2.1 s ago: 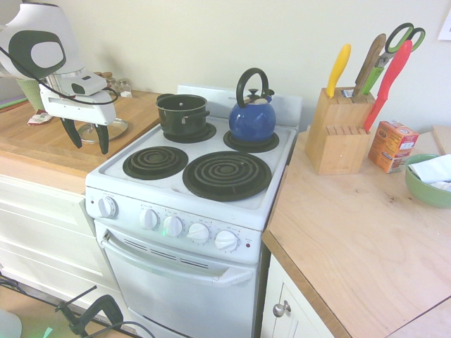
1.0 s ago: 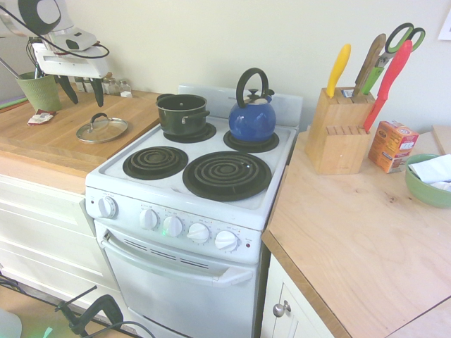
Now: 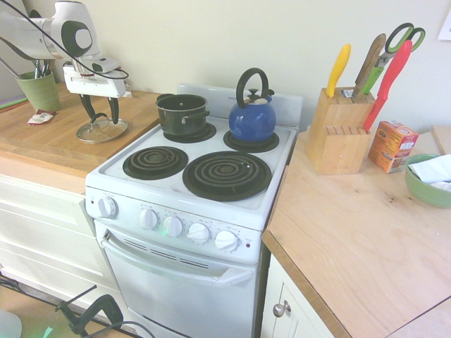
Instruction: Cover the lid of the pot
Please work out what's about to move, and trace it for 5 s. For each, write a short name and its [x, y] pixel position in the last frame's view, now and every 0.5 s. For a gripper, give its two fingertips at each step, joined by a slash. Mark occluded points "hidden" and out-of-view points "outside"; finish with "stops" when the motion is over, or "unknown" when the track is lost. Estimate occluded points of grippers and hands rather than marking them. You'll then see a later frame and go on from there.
glass pot lid: [102, 129] [102, 129] [104, 129] [104, 120] [121, 98] [162, 84] [174, 92] [179, 96] [175, 96] [177, 96] [180, 100]
gripper: [115, 121]/[95, 118] [107, 122]/[94, 119] [103, 122]/[99, 121] [102, 116]/[102, 116] [117, 84]/[117, 84] [164, 76]/[164, 76] [181, 87]/[181, 87] [181, 91]/[181, 91] [176, 89]/[176, 89] [180, 88]/[180, 88] [183, 93]/[183, 93]

